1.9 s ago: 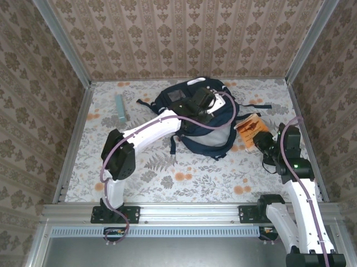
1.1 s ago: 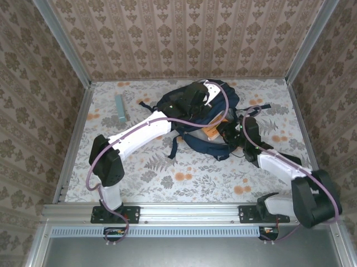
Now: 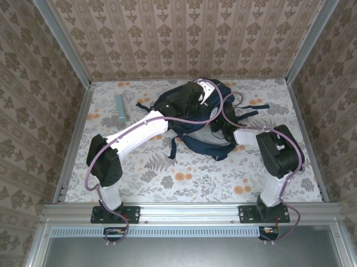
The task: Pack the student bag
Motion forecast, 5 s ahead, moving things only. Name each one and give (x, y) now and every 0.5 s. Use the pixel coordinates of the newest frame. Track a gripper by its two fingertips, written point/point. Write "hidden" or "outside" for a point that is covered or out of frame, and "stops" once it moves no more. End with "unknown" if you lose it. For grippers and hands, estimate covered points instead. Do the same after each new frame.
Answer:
navy blue backpack: (199, 117) (199, 116) (200, 114) (200, 112) (201, 111) (201, 111) (201, 111) (201, 111) (197, 113) (196, 113) (191, 113)
left gripper: (204, 110)/(202, 112) (206, 106)/(204, 109) (197, 105)/(196, 109) (174, 108)/(175, 116) (154, 111)/(157, 121) (146, 116)/(150, 124) (155, 118)/(158, 125) (163, 120)/(167, 126) (169, 127)/(170, 130) (166, 123)/(168, 127) (151, 111)/(153, 116)
right gripper: (210, 123)/(213, 120) (222, 128)/(226, 123) (216, 132)/(221, 125) (184, 131)/(188, 125) (162, 129)/(167, 123) (160, 125)/(164, 120) (164, 125)/(167, 121) (168, 126)/(170, 123) (171, 139)/(171, 135) (192, 150)/(193, 146) (190, 150)/(190, 146)

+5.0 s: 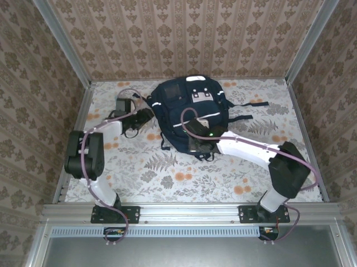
navy blue backpack: (191, 113) (187, 113) (184, 114) (180, 114) (180, 113) (179, 113) (178, 114) (177, 114) (176, 114) (174, 114) (171, 114)
left gripper: (151, 111)/(153, 116) (150, 118)/(153, 123) (150, 125)/(152, 129) (149, 131)/(151, 135) (151, 131)/(153, 135) (151, 131)/(153, 135) (150, 131)/(152, 135) (148, 131)/(151, 135) (145, 131)/(147, 135) (143, 126)/(146, 131) (142, 119)/(146, 126)
right gripper: (190, 150)/(190, 146) (180, 149)/(180, 145) (171, 149)/(171, 144) (162, 148)/(161, 143) (179, 148)/(179, 144) (185, 150)/(185, 146) (183, 153)/(183, 148) (185, 152)/(185, 147) (200, 138)/(201, 133) (202, 128)/(203, 123) (200, 121)/(201, 115)

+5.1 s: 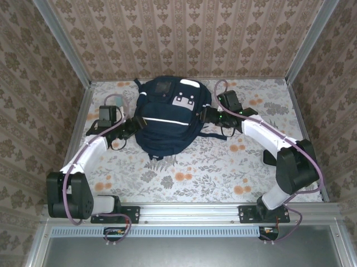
navy blue backpack: (171, 115) (171, 115) (171, 115) (171, 115) (172, 115) (173, 115) (175, 115) (179, 115) (182, 115) (185, 115) (186, 115)
left gripper: (142, 117)/(146, 125) (161, 116)/(162, 125) (173, 107)/(173, 116) (176, 104)/(176, 111) (177, 104)/(177, 110) (177, 104)/(176, 109) (179, 104)/(178, 109) (183, 106)/(182, 110) (188, 108)/(186, 112) (193, 113)/(191, 117) (197, 119)/(194, 123)
right gripper: (200, 119)/(201, 113) (199, 113)/(200, 109) (198, 111)/(199, 108) (198, 111)/(199, 108) (196, 116)/(197, 113) (192, 125)/(192, 121) (191, 129)/(191, 125) (196, 128)/(196, 124) (200, 126)/(201, 122) (202, 126)/(203, 122) (201, 128)/(202, 125)

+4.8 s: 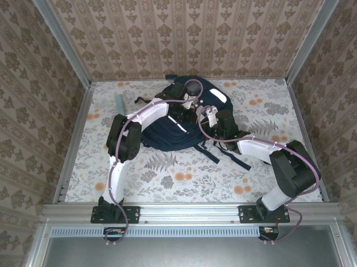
navy blue backpack: (186, 115) (187, 115) (189, 114) (192, 112) (189, 116) (185, 120) (183, 122) stops
left gripper: (197, 118)/(195, 123) (196, 120)/(194, 124) (193, 115)/(191, 120) (179, 97)/(178, 105) (171, 107)/(171, 115) (164, 117)/(164, 125) (171, 115)/(172, 122) (189, 105)/(189, 112) (206, 95)/(206, 101) stops
right gripper: (201, 126)/(202, 123) (201, 131)/(201, 127) (204, 132)/(204, 128) (217, 126)/(218, 121) (214, 121)/(216, 116) (212, 116)/(213, 111) (211, 116)/(213, 111) (212, 119)/(214, 115) (213, 123)/(215, 118) (210, 135)/(211, 130) (206, 138)/(207, 132)

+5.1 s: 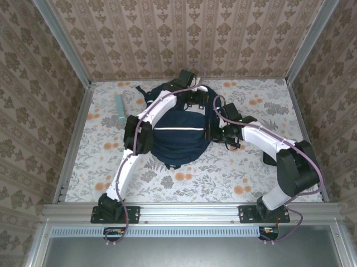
left gripper: (208, 96)/(207, 101) (207, 96)/(206, 101) (207, 96)/(206, 101) (207, 96)/(206, 101) (207, 96)/(206, 101) (207, 96)/(206, 101) (200, 97)/(198, 104) (192, 114)/(188, 122) (193, 133)/(187, 140) (199, 139)/(190, 145) (197, 139)/(189, 144)
right gripper: (205, 138)/(206, 132) (203, 135)/(203, 129) (205, 137)/(204, 131) (205, 138)/(204, 133) (205, 141)/(204, 136) (203, 146)/(203, 141) (203, 139)/(205, 132) (204, 130)/(206, 123) (207, 125)/(210, 118) (212, 124)/(216, 115) (210, 129)/(214, 120)

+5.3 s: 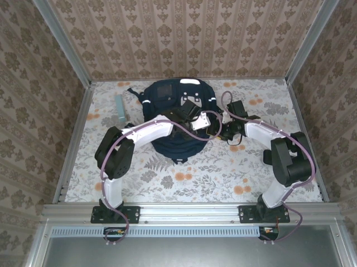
left gripper: (195, 137)/(189, 140) (194, 131)/(190, 133) (194, 130)/(190, 133) (193, 130)/(190, 133) (193, 130)/(190, 132) (193, 130)/(190, 132) (193, 130)/(190, 132) (195, 128)/(191, 131) (192, 125)/(189, 128) (190, 124)/(187, 127) (189, 123)/(185, 127)
right gripper: (206, 133)/(210, 125) (205, 131)/(206, 125) (205, 130)/(206, 124) (204, 128)/(206, 123) (203, 127)/(205, 122) (204, 127)/(206, 122) (206, 129)/(208, 124) (204, 134)/(206, 129) (202, 134)/(204, 128) (201, 127)/(203, 121) (197, 122)/(199, 116)

